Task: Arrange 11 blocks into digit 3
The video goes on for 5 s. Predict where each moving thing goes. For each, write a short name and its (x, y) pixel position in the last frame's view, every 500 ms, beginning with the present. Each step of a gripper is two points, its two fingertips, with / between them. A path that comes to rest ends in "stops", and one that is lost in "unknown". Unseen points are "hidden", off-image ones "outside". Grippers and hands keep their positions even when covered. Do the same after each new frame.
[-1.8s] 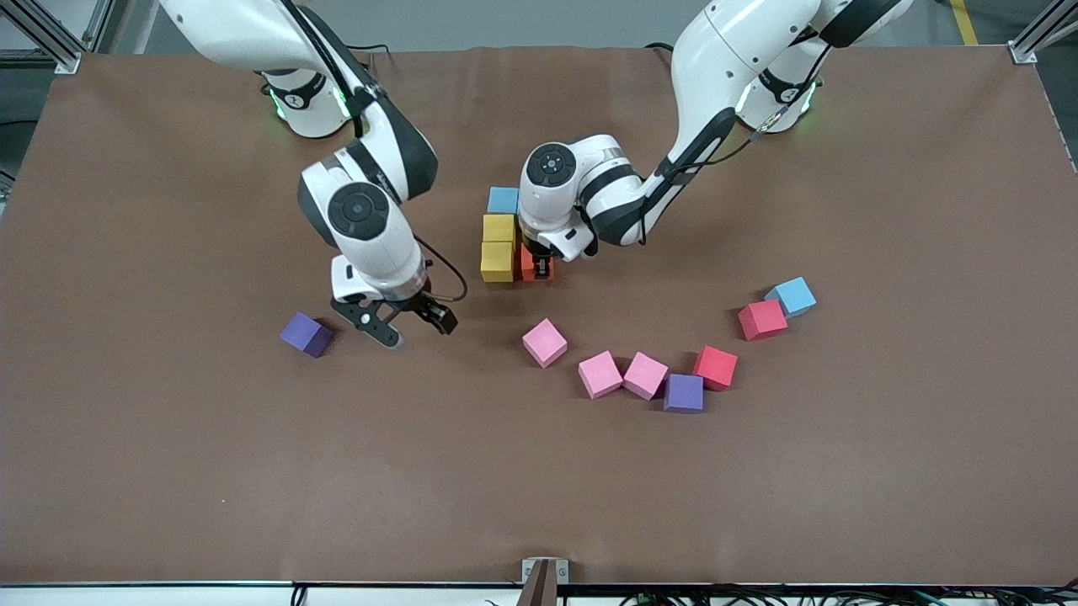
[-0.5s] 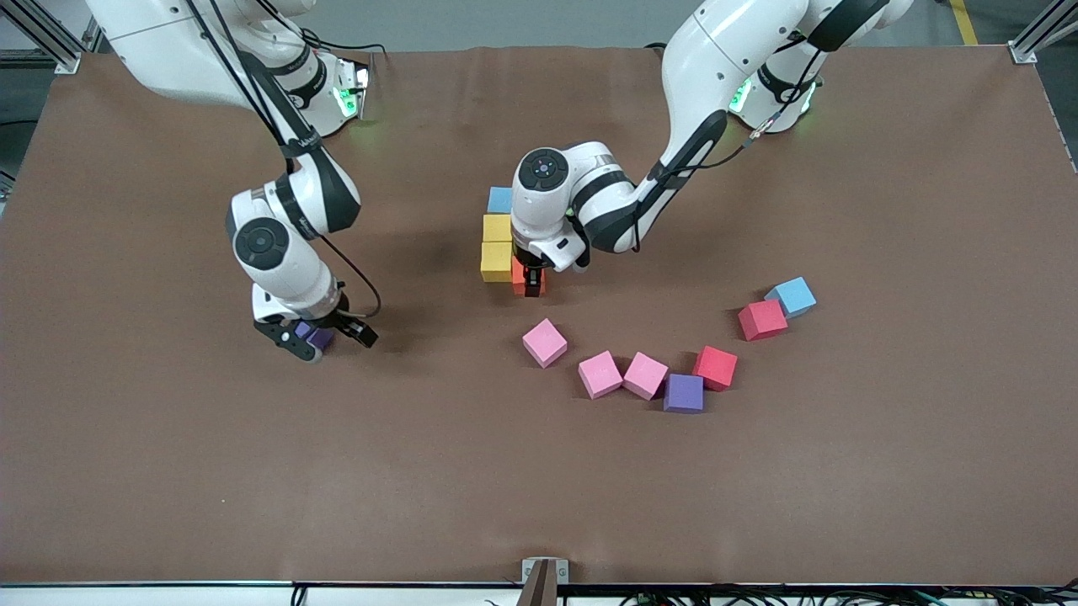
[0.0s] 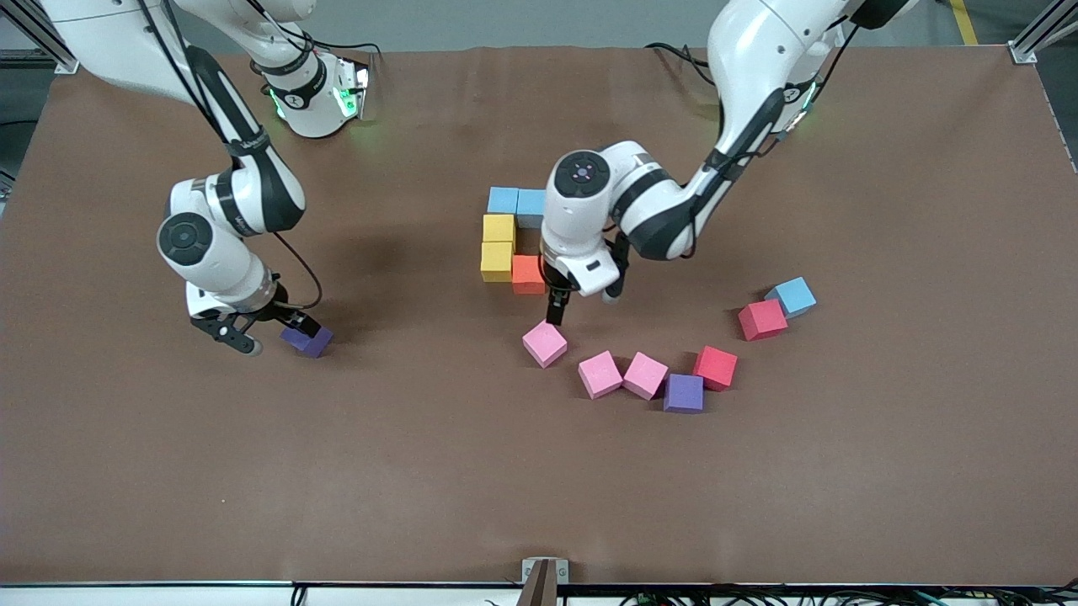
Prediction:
purple block: (308, 337) (307, 337) (305, 337) (359, 332) (430, 324) (482, 316) hidden hidden hidden hidden hidden
pink block: (600, 374) (600, 374) (600, 374) (600, 374) (599, 377) (599, 377) (604, 352) (615, 317) (591, 286) (580, 280) (569, 274)
robot's left gripper: (553, 318)/(561, 277) (569, 348)/(592, 311) (584, 382)/(617, 352) (588, 397)/(619, 367) (586, 393)/(617, 365) (595, 394)/(612, 375) (605, 364)/(614, 341) (620, 330)/(622, 306) (598, 296)/(596, 272) (575, 277)/(573, 255) (566, 277)/(563, 255)
robot's right gripper: (275, 314)/(311, 334) (274, 321)/(311, 339) (288, 326)/(312, 339) (328, 323)/(352, 330) (414, 321)/(440, 320) (481, 323)/(508, 320) (503, 303)/(529, 299) (501, 296)/(526, 292) (499, 296)/(524, 294) (491, 293)/(516, 292) (482, 294)/(508, 293)

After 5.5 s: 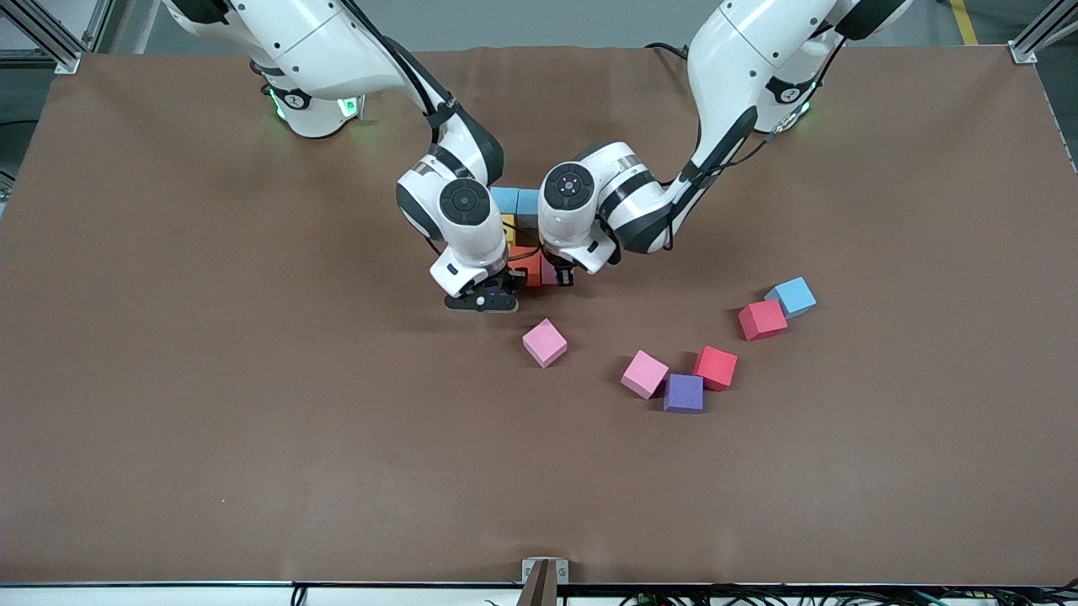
robot's left gripper: (561, 278)/(559, 255) (560, 277)/(558, 255) (557, 290)/(553, 250) (557, 287)/(553, 246) (565, 296)/(564, 254) (611, 344)/(612, 299) (642, 381)/(646, 336) (647, 390)/(661, 348) (642, 390)/(660, 350) (640, 394)/(658, 354) (643, 389)/(655, 362)
robot's right gripper: (483, 294)/(508, 294) (481, 294)/(506, 295) (475, 293)/(501, 294) (476, 292)/(501, 293) (469, 291)/(506, 293) (468, 291)/(511, 293) (459, 296)/(505, 299) (410, 281)/(458, 291) (449, 281)/(492, 305) (514, 312)/(548, 343) (527, 321)/(556, 355)

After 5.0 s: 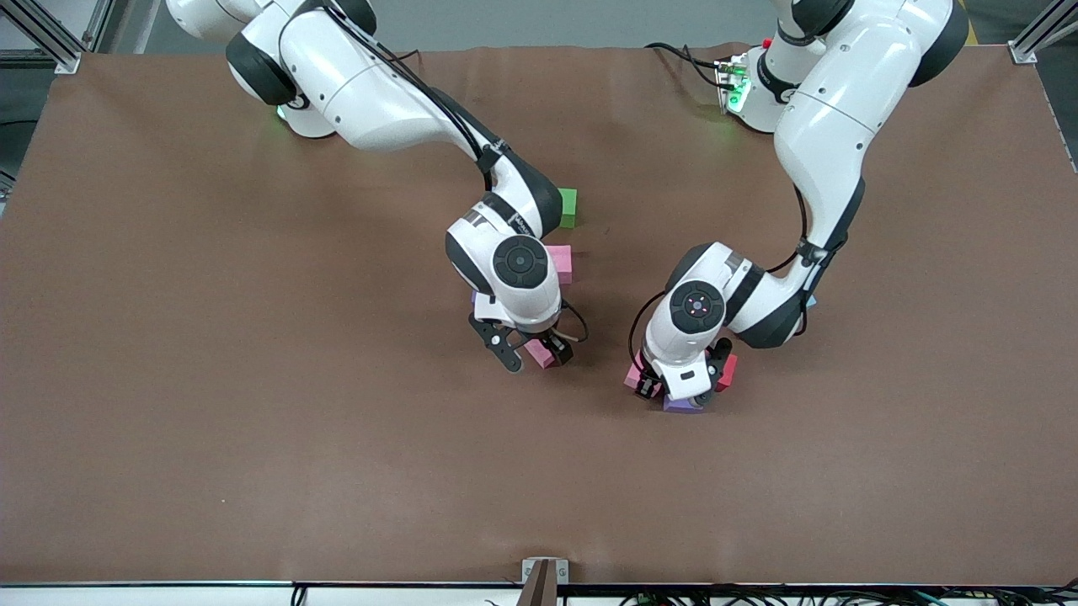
pink block: (544, 343) (544, 346) (534, 352) (502, 361) (480, 355) (480, 341) (485, 333) stops
pink block: (647, 375) (653, 374) (660, 350) (670, 350) stops
robot's left gripper: (642, 389)/(655, 360) (652, 391)/(661, 368) (657, 361)/(665, 336) (668, 362)/(676, 336) (679, 365)/(686, 338) stops
robot's right gripper: (528, 320)/(557, 354) (527, 327)/(554, 359) (529, 342)/(552, 358) (483, 358)/(513, 362) (457, 356)/(486, 355) (466, 336)/(494, 335) (470, 332)/(498, 331) (476, 327)/(503, 327) (473, 326)/(501, 325) (474, 326)/(500, 326) (465, 325)/(509, 325)

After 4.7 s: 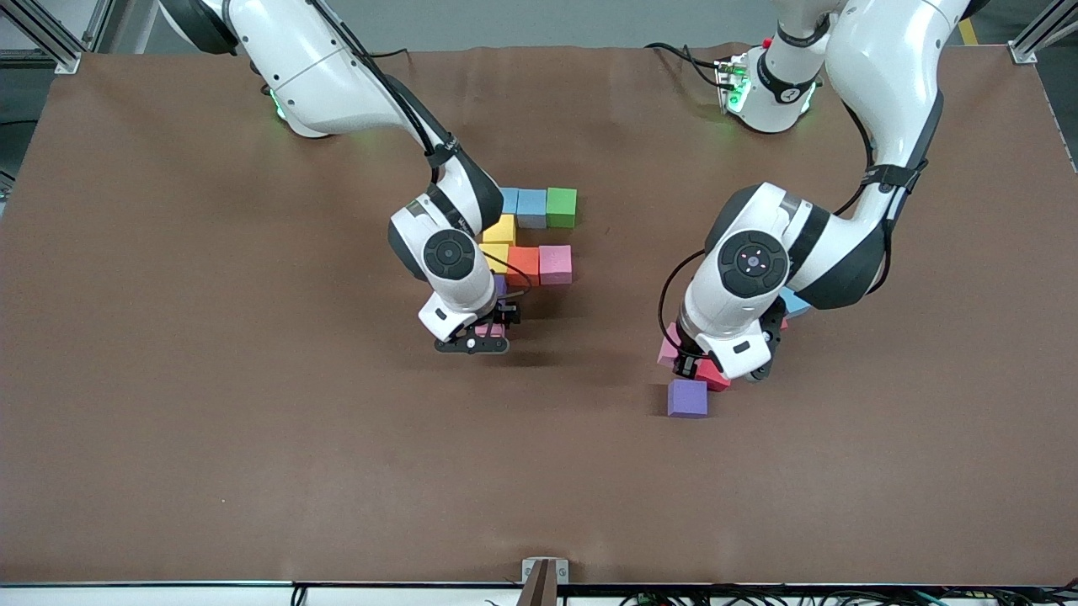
pink block: (677, 350) (676, 349) (661, 344) (611, 333) (562, 333) (533, 328) (524, 325) stops
robot's left gripper: (680, 363)/(688, 337) (680, 363)/(688, 337) (672, 359)/(678, 332) (605, 343)/(608, 316) (556, 343)/(558, 318) (534, 340)/(536, 317) (525, 334)/(528, 311) (522, 336)/(524, 313) (516, 349)/(520, 308) (536, 337)/(540, 293) (654, 381)/(650, 333)
robot's right gripper: (468, 325)/(505, 325) (466, 328)/(511, 328) (416, 332)/(466, 332) (296, 332)/(351, 337) (182, 315)/(239, 321) (110, 303)/(170, 305) (43, 290)/(107, 291) (27, 293)/(95, 293) (33, 261)/(100, 260) (33, 238)/(104, 238) (33, 230)/(102, 229)

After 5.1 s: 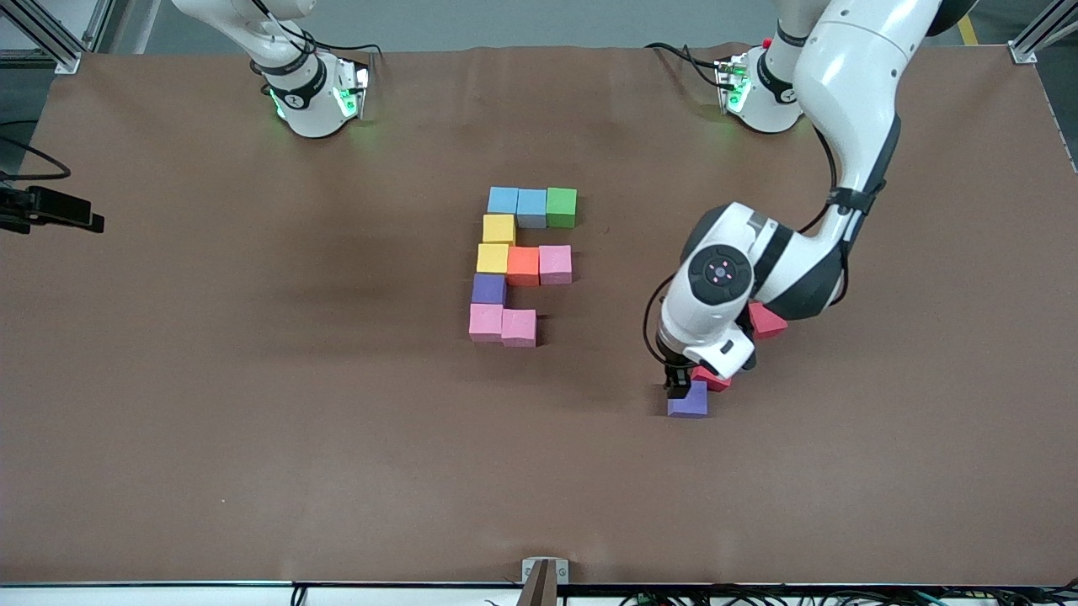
purple block: (687, 399) (687, 399) (687, 399) (687, 399) (676, 393) (635, 370) (575, 330) (560, 328) stops
robot's left gripper: (669, 386)/(664, 338) (703, 417)/(696, 371) (691, 418)/(689, 373) (688, 419)/(687, 375) (684, 413)/(684, 384) (634, 385)/(634, 357) (573, 341)/(573, 314) (560, 340)/(560, 314) (554, 342)/(554, 316) stops
robot's right gripper: (31, 226)/(100, 225) (22, 198)/(92, 196) (37, 203)/(111, 198) (35, 193)/(108, 189) (35, 190)/(108, 186) (27, 191)/(100, 188) (33, 190)/(105, 186) (43, 186)/(115, 181) (42, 189)/(114, 185) (31, 178)/(105, 173) (33, 174)/(107, 169)

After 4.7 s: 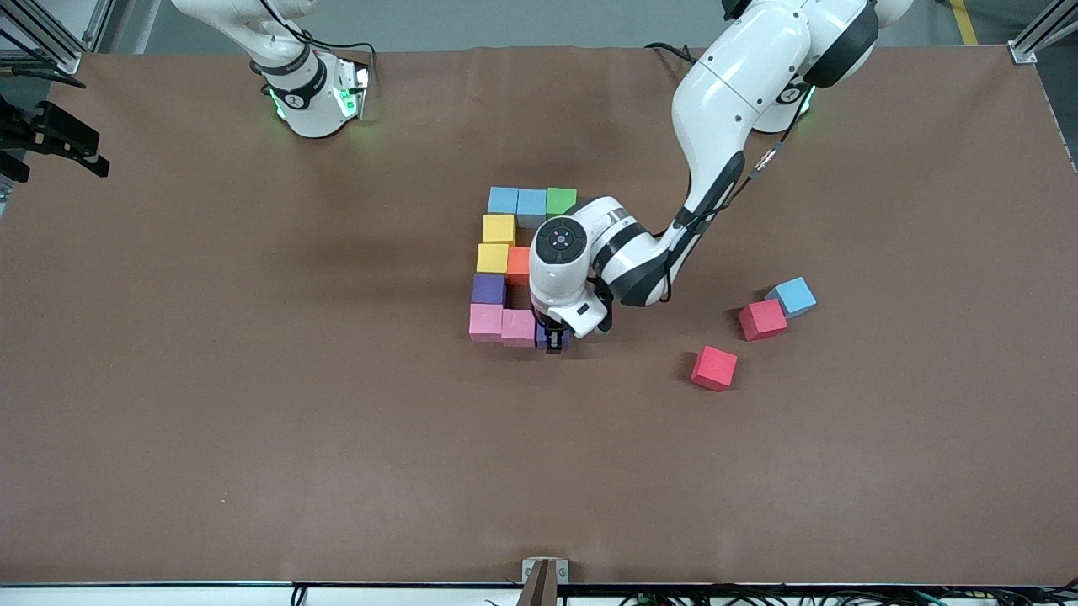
robot's left gripper: (552, 344)/(552, 318) (551, 349)/(551, 316) (552, 356)/(552, 314) (578, 354)/(588, 309) (658, 335)/(698, 304) (758, 320)/(813, 310) (885, 267)/(953, 265) (935, 246)/(1009, 249) (951, 205)/(1026, 208) (955, 206)/(1029, 208) (951, 217)/(1025, 220)

